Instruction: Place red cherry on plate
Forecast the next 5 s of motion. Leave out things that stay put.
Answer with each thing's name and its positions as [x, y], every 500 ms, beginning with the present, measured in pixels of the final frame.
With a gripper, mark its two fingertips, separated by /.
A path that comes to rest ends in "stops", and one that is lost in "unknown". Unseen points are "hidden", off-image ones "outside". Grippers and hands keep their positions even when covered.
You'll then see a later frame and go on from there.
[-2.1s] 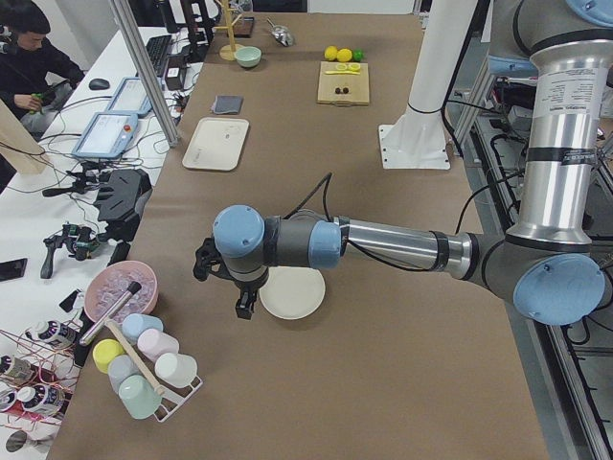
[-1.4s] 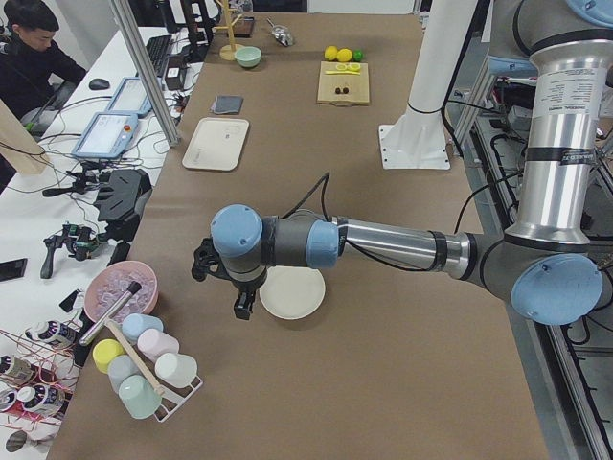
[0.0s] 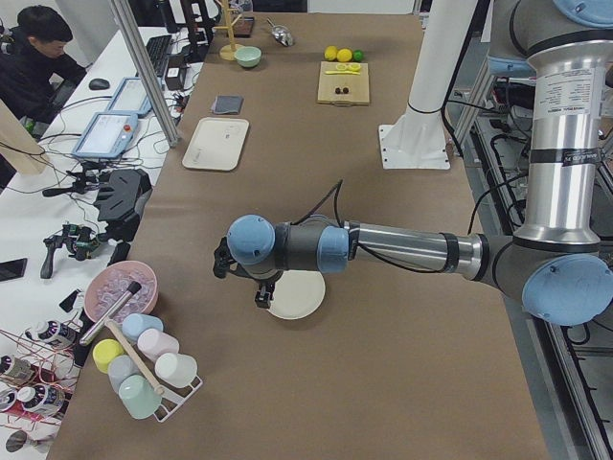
cream round plate: [292, 289] [292, 289] [292, 289] [292, 289] [292, 289] [292, 289] [292, 289] [292, 289] [293, 288] [293, 286] [291, 268]
robot's left gripper: [272, 299]/[279, 265] [276, 334]/[285, 301] [284, 347]/[292, 314] [286, 332]/[293, 300] [288, 335]/[296, 304] [286, 333]/[294, 303] [281, 330]/[290, 301] [276, 329]/[285, 302] [276, 327]/[283, 306] [281, 320]/[284, 314] [284, 309]/[284, 308]

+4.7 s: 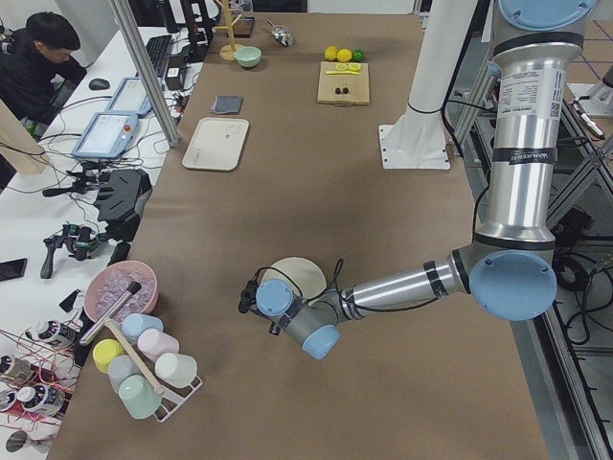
cream round plate: [293, 286] [290, 253] [287, 219] [293, 175] [298, 146] stops
robot's left gripper: [283, 318]/[284, 317] [283, 291]/[283, 289] [276, 240]/[276, 239] [284, 188]/[284, 187] [294, 169]/[294, 168] [300, 164]/[300, 163] [302, 162]/[302, 161] [301, 164]/[301, 163] [302, 168]/[302, 154] [295, 175]/[296, 153] [284, 207]/[288, 182]

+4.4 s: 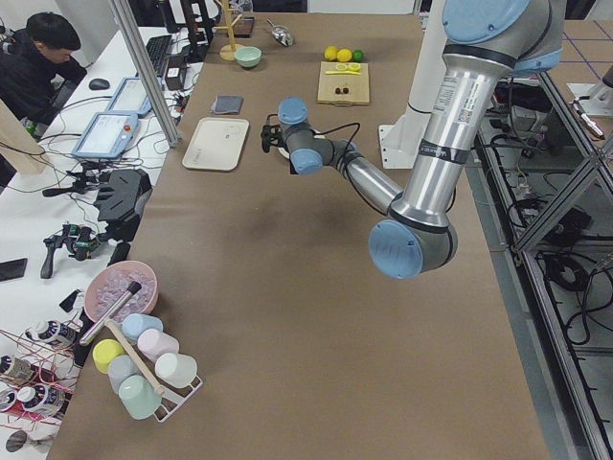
robot's left gripper: [296, 173]/[297, 151] [285, 203]/[288, 177] [278, 260]/[285, 230] [289, 294]/[296, 261] [297, 305]/[303, 271] [300, 311]/[306, 276] [302, 312]/[308, 277] [300, 309]/[307, 274] stops
robot's right gripper: outside outside outside outside [311, 5]/outside [312, 18]/[309, 11] [320, 32]/[318, 24] [329, 47]/[327, 37] [338, 59]/[337, 48] [344, 66]/[342, 54] [343, 80]/[342, 68]

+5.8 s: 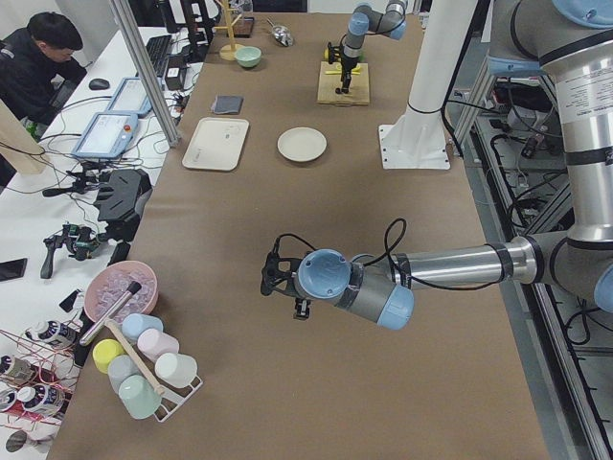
pair of dark red cherries: [342, 90] [342, 90] [343, 90] [339, 76] [333, 58] [321, 42] [309, 35] [304, 76] [302, 107] [304, 128] [305, 140]
robot's right gripper: [343, 94]/[342, 83] [345, 95]/[344, 89] [346, 95]/[346, 92] [344, 89]/[345, 86] [337, 56]/[337, 55] [326, 29]/[326, 28] [307, 40]/[308, 38] [303, 70]/[304, 67] [305, 116]/[305, 113] [308, 140]/[308, 137] [308, 147]/[308, 144]

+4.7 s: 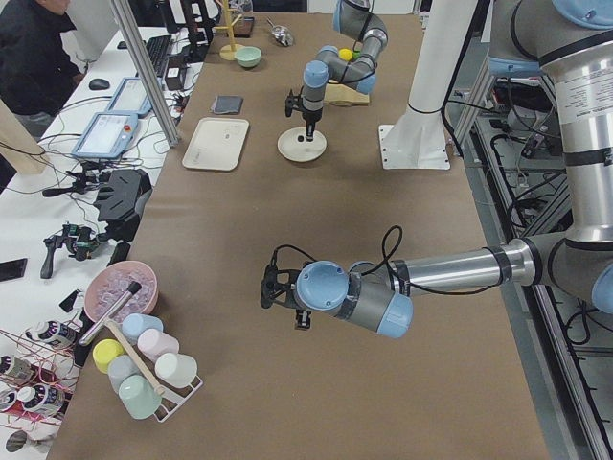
robot's left gripper: [300, 316]/[305, 281] [300, 317]/[305, 282] [301, 317]/[306, 282] [302, 318]/[306, 283] [302, 319]/[307, 284] [303, 319]/[308, 284] [304, 323]/[311, 289] [297, 319]/[307, 287] [297, 307]/[306, 275] [314, 309]/[321, 276] [313, 347]/[319, 313]
robot's right gripper: [308, 143]/[309, 140] [308, 149]/[308, 146] [306, 150]/[308, 142] [307, 120]/[309, 106] [306, 72]/[305, 60] [305, 41]/[300, 30] [312, 23]/[307, 13] [314, 16]/[309, 8] stops

